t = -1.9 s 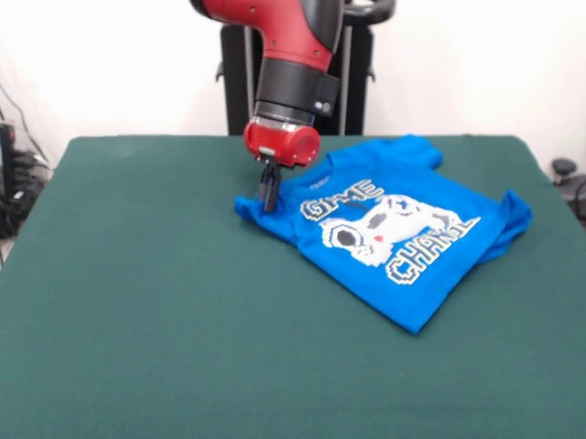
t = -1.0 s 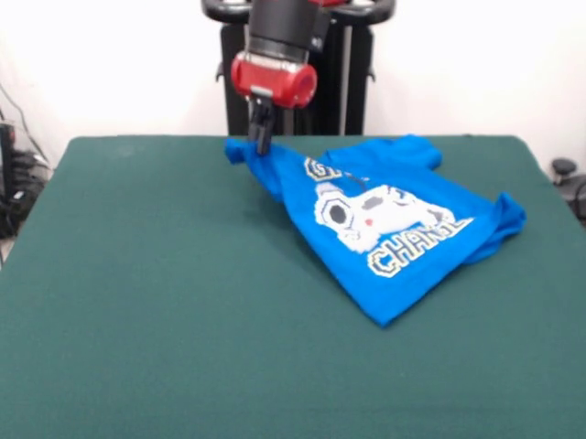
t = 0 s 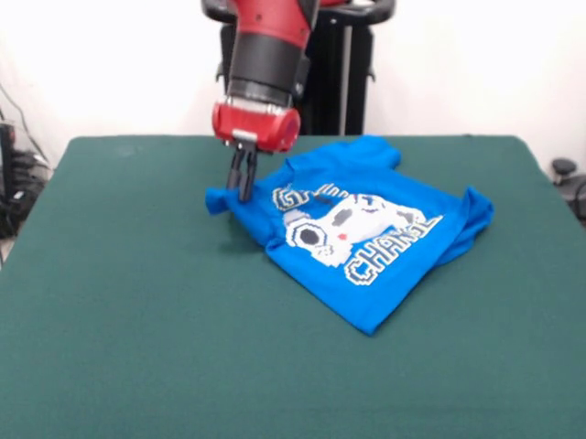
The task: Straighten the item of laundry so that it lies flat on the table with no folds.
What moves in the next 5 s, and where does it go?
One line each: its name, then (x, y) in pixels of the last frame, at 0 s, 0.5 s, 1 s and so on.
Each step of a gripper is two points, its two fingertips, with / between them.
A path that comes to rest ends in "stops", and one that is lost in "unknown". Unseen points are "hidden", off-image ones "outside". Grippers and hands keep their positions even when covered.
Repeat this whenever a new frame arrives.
blue printed t-shirt: (357, 221) (356, 222) (355, 222) (355, 222) (355, 222) (354, 222) (350, 223) (322, 225) (306, 226) stops
gripper: (236, 200)/(236, 200) (241, 221)/(219, 214) (228, 223)/(202, 214) (221, 225)/(196, 216) (218, 227)/(197, 220) (207, 225)/(207, 225) (198, 235)/(198, 235) (168, 227)/(168, 227) (149, 215)/(149, 215) (159, 208)/(134, 198) (153, 177)/(130, 168)

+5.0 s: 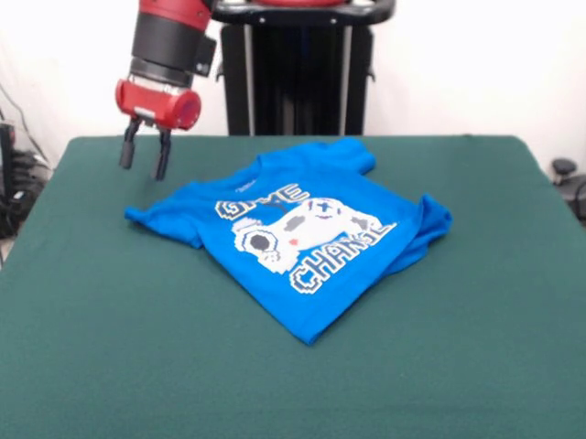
blue printed t-shirt: (303, 226) (303, 226) (303, 226) (303, 226) (303, 226) (303, 226) (303, 226) (303, 225) (302, 222) (298, 216) (297, 213)
gripper: (153, 177)/(130, 169) (200, 177)/(175, 170) (248, 191)/(221, 186) (258, 200)/(232, 195) (262, 217)/(238, 212) (263, 212)/(242, 205) (271, 200)/(253, 190) (280, 206)/(263, 195) (279, 206)/(262, 195) (269, 196)/(269, 196) (269, 193)/(269, 193)

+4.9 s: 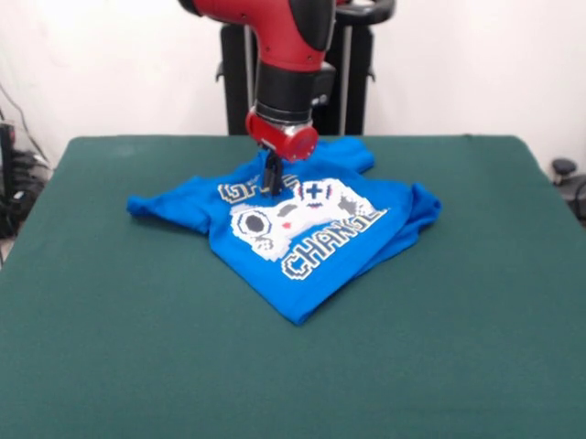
gripper: (269, 194)/(269, 194) (271, 193)/(260, 185) (272, 193)/(255, 183) (267, 189)/(250, 180) (242, 180)/(227, 171) (237, 175)/(222, 166) (269, 173)/(252, 165) (287, 180)/(269, 173) (275, 201)/(258, 193) (313, 205)/(294, 197) (332, 207)/(312, 199)

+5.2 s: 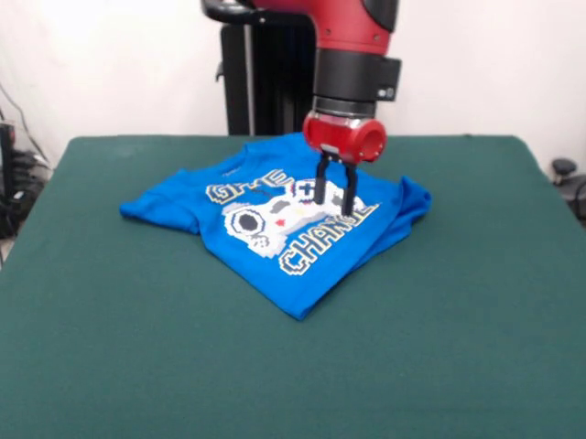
blue printed t-shirt: (288, 209) (288, 209) (288, 209) (288, 209) (288, 209) (288, 209) (288, 209) (289, 209) (291, 209) (292, 209) (307, 210)
gripper: (338, 212)/(319, 204) (352, 216)/(333, 208) (361, 201)/(343, 193) (386, 190)/(366, 183) (397, 191)/(376, 184) (400, 194)/(379, 189) (418, 202)/(396, 196) (412, 209)/(396, 203) (406, 207)/(406, 207) (408, 205)/(408, 205) (423, 205)/(423, 205)

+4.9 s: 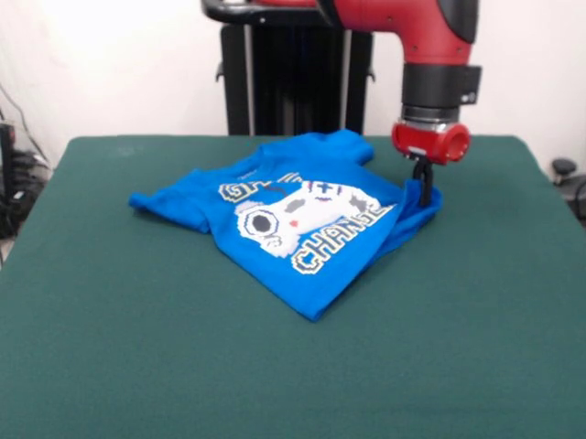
blue printed t-shirt: (301, 210) (331, 208) (345, 206) (351, 205) (375, 201) stops
gripper: (417, 206)/(417, 206) (448, 195)/(448, 195) (455, 196)/(455, 196) (459, 194)/(459, 194) (480, 175)/(480, 175) (491, 162)/(469, 156) (460, 163)/(439, 156) (396, 167)/(379, 159) (336, 179)/(322, 171) (294, 190)/(280, 183) (209, 190)/(200, 180)

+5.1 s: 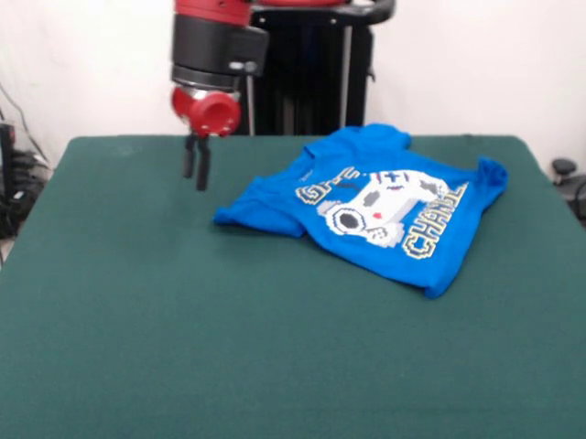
blue printed t-shirt: (377, 201) (377, 201) (377, 201) (377, 201) (377, 201) (377, 201) (377, 201) (377, 203) (361, 214) (351, 219) (351, 220)
gripper: (197, 188)/(188, 178) (184, 189)/(176, 179) (208, 197)/(198, 188) (216, 205)/(206, 196) (222, 215)/(212, 207) (235, 222)/(225, 214) (234, 220)/(234, 220) (243, 222)/(243, 222) (224, 218)/(224, 218) (214, 224)/(214, 224) (229, 217)/(229, 217)

